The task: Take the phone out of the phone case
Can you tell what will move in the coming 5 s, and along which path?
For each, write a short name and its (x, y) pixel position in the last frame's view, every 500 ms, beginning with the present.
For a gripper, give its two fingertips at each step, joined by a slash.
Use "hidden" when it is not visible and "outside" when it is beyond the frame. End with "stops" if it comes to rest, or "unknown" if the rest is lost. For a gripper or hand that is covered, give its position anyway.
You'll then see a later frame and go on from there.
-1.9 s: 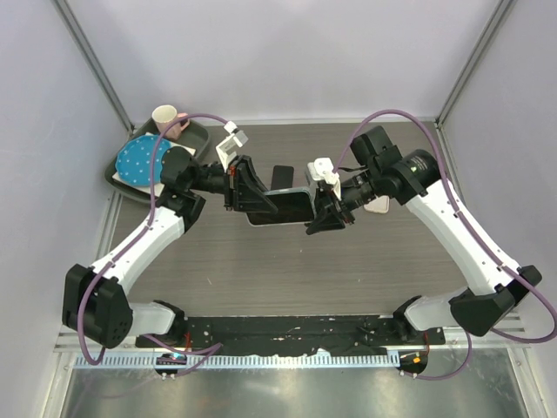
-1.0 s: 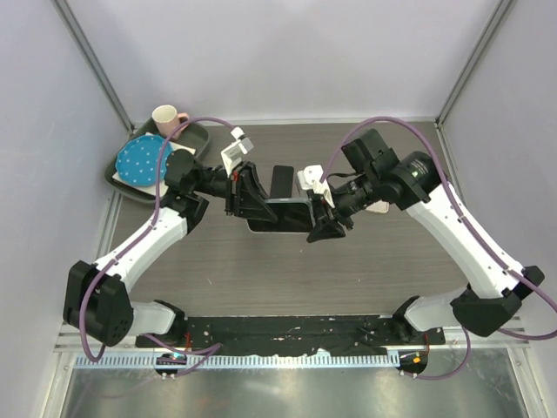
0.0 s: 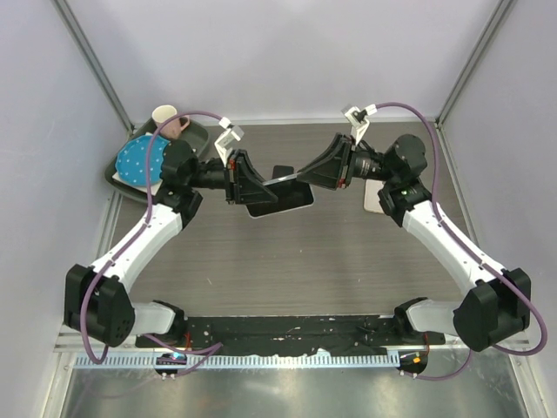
black-screen phone with blue edge: (278, 196) (277, 195) (275, 196) (278, 192) (279, 187) (280, 181) (280, 178) (282, 173) (283, 178) stops
clear phone case: (278, 196) (277, 195) (275, 195) (278, 192) (279, 187) (280, 181) (280, 178) (282, 173) (283, 178) stops
robot's left gripper: (278, 195)/(277, 198) (276, 192)/(275, 196) (274, 196)/(273, 199) (277, 193)/(277, 196) (277, 186)/(276, 189) (279, 180)/(279, 182) (279, 183)/(278, 191) (280, 190)/(280, 192) (280, 198)/(280, 200) stops
robot's right gripper: (298, 176)/(298, 172) (303, 172)/(301, 170) (302, 178)/(299, 173) (302, 175)/(301, 171) (299, 182)/(296, 175) (290, 180)/(290, 179) (292, 173)/(291, 172) (293, 171)/(292, 169) (306, 172)/(302, 159) (307, 158)/(306, 156) (305, 157)/(305, 157)

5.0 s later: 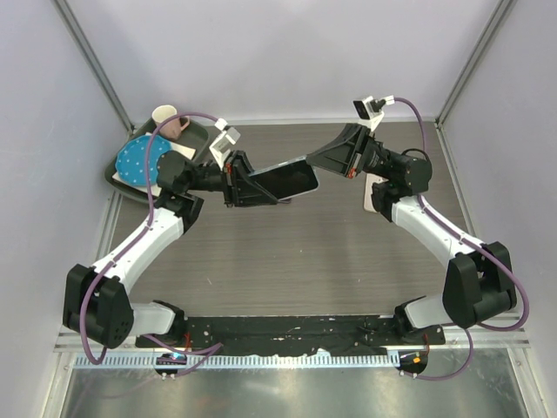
black-screen phone with blue edge: (282, 180) (281, 181) (282, 184) (285, 187) (288, 189) (289, 186) (290, 185) (290, 190) (285, 226) (277, 212) (275, 197)
clear phone case: (282, 180) (281, 181) (282, 184) (285, 187) (288, 189) (289, 186) (290, 185) (290, 190) (285, 226) (277, 212) (275, 197)
robot's left gripper: (279, 197)/(278, 200) (279, 198)/(277, 202) (279, 205)/(277, 208) (282, 209)/(279, 213) (285, 211)/(282, 215) (287, 208)/(284, 212) (287, 208)/(285, 212) (288, 207)/(285, 211) (282, 226)/(279, 230) (276, 207)/(275, 210) (276, 195)/(276, 198)
robot's right gripper: (305, 158)/(304, 158) (303, 159)/(302, 159) (303, 163)/(301, 162) (310, 161)/(308, 161) (312, 163)/(310, 163) (315, 158)/(313, 158) (317, 156)/(315, 156) (317, 153)/(314, 154) (308, 146)/(303, 147) (308, 185)/(307, 176) (299, 179)/(299, 176)

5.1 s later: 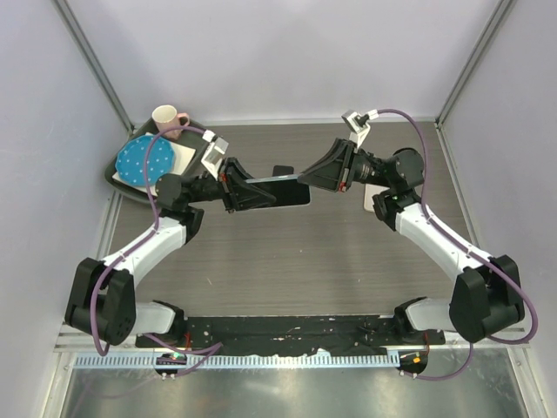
black-screen phone with blue edge: (274, 192) (270, 188) (267, 186) (265, 185) (265, 188) (265, 200) (265, 215) (268, 214) (271, 203) (272, 198) (274, 190)
clear phone case: (274, 192) (270, 188) (267, 185) (265, 184) (265, 187) (265, 200) (265, 215) (268, 213) (271, 202) (272, 198) (274, 190)
robot's left gripper: (276, 194)/(275, 197) (272, 188)/(271, 192) (270, 187)/(269, 191) (269, 186)/(268, 190) (266, 189)/(265, 193) (268, 198)/(266, 202) (268, 213)/(266, 218) (270, 213)/(268, 217) (273, 204)/(271, 207) (274, 201)/(272, 203) (277, 193)/(276, 196)
robot's right gripper: (299, 177)/(298, 175) (305, 172)/(301, 170) (303, 173)/(302, 172) (299, 177)/(297, 175) (296, 182)/(293, 180) (297, 195)/(293, 193) (298, 221)/(293, 217) (303, 213)/(299, 208) (307, 194)/(304, 191) (306, 193)/(304, 191) (308, 178)/(305, 175)

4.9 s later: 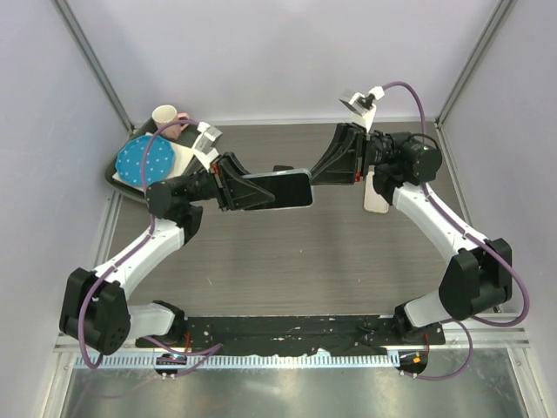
robot's right gripper: (308, 179)/(306, 176) (303, 163)/(301, 159) (297, 165)/(297, 162) (295, 163)/(294, 160) (292, 161)/(290, 159) (290, 161)/(290, 160) (295, 165)/(294, 164) (295, 160)/(293, 160) (295, 158)/(294, 158) (293, 161)/(292, 160) (290, 171)/(288, 166)

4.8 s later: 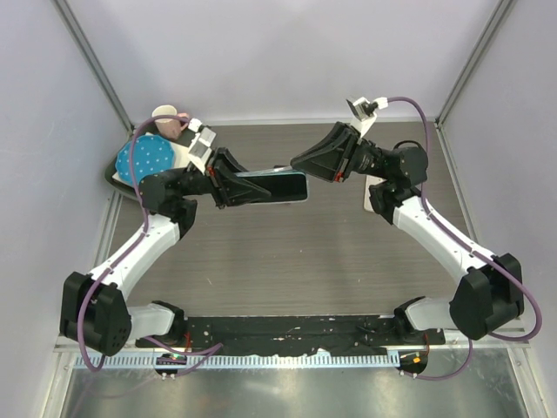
black-screen phone with blue edge: (270, 188) (267, 194) (267, 199) (266, 198) (262, 195) (258, 192) (254, 189) (248, 186) (242, 179) (245, 179) (252, 183)
clear phone case: (270, 186) (267, 192) (267, 198) (266, 196) (262, 194) (259, 191) (255, 189) (249, 186) (243, 179) (246, 179) (252, 183)
robot's left gripper: (272, 189)/(271, 193) (269, 194)/(268, 198) (266, 193)/(265, 196) (264, 190)/(263, 194) (261, 187)/(261, 190) (257, 187)/(257, 188) (252, 182)/(252, 184) (244, 179)/(245, 180) (239, 173)/(239, 174) (243, 174)/(243, 175) (250, 179)/(251, 179)
robot's right gripper: (291, 165)/(290, 161) (287, 178)/(286, 171) (291, 194)/(291, 183) (291, 193)/(293, 182) (288, 189)/(291, 183) (286, 191)/(288, 187) (280, 186)/(282, 184) (273, 180)/(273, 180) (266, 172)/(266, 172) (269, 172)/(269, 172) (278, 190)/(280, 188)

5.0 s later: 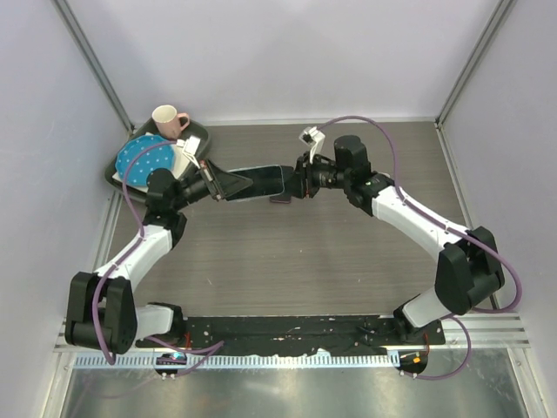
black-screen phone with blue edge: (252, 183) (252, 180) (252, 172) (256, 173) (261, 174) (264, 174) (266, 179) (270, 191) (271, 208) (268, 220) (264, 210)
clear phone case: (252, 184) (252, 181) (252, 173) (256, 173) (261, 174) (264, 175) (266, 178) (270, 189) (271, 206) (268, 219) (264, 209)
robot's left gripper: (250, 179)/(251, 178) (248, 175)/(249, 175) (247, 167)/(248, 167) (252, 170)/(253, 170) (259, 172)/(260, 172) (262, 173)/(263, 173) (263, 179)/(264, 180) (266, 194)/(267, 195) (266, 207)/(267, 207) (265, 220)/(266, 220) (262, 211)/(262, 211)
robot's right gripper: (278, 192)/(280, 189) (273, 189)/(277, 187) (267, 179)/(267, 181) (274, 183)/(274, 183) (280, 181)/(279, 181) (279, 181)/(278, 182) (282, 183)/(282, 183) (286, 180)/(286, 180) (287, 190)/(286, 190) (281, 203)/(281, 201) (290, 196)/(287, 193)

